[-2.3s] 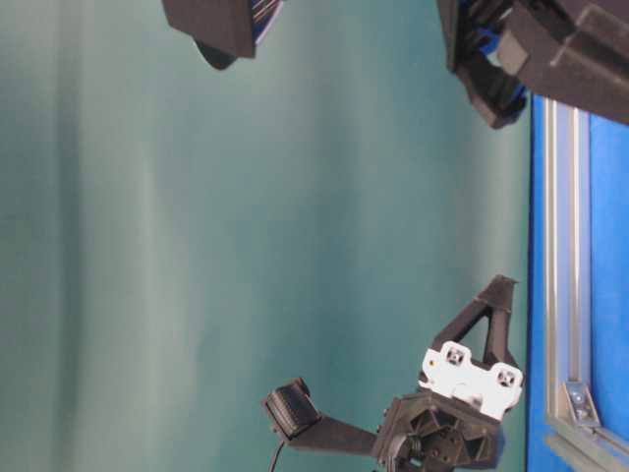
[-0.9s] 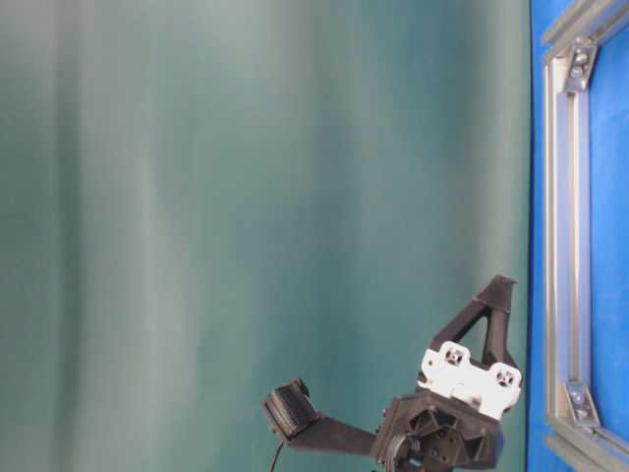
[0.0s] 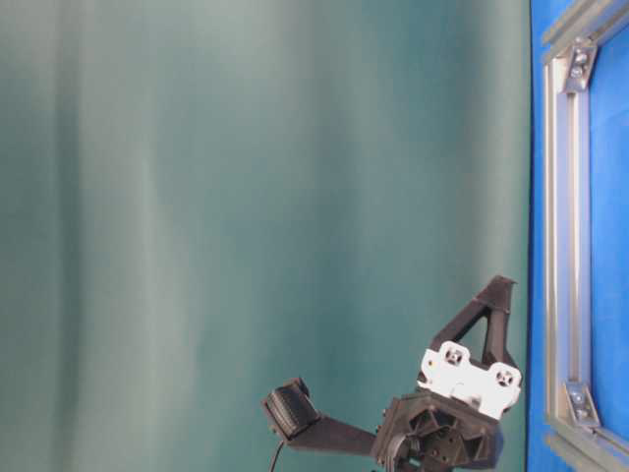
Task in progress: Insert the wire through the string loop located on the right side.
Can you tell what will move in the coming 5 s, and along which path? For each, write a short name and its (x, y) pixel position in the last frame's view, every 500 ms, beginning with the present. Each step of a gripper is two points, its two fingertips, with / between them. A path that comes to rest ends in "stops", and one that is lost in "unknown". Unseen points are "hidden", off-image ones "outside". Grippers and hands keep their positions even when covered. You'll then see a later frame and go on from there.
left gripper: (510, 280)/(508, 279) (510, 280)/(508, 279) (510, 280)/(508, 279) (510, 280)/(508, 279) (510, 280)/(508, 279) (510, 280)/(508, 279) (510, 280)/(508, 279) (509, 280)/(507, 279) (518, 272)/(516, 271) (595, 254)/(591, 253) (591, 156)/(587, 155)

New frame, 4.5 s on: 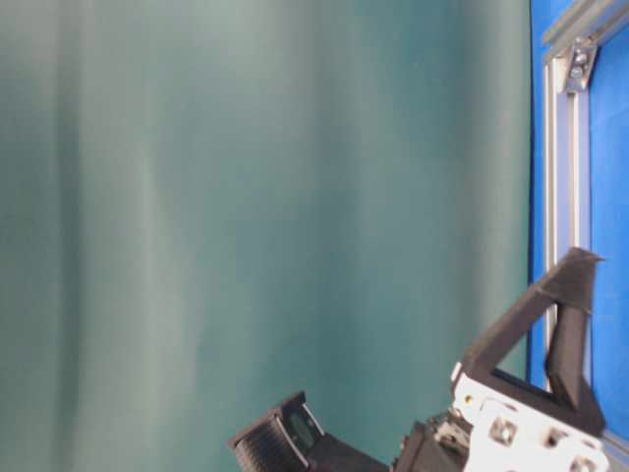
left gripper: (595, 255)/(591, 253) (591, 156)/(587, 155) (588, 57)/(583, 57) (586, 0)/(581, 0) (587, 0)/(581, 0) outside outside outside outside outside outside

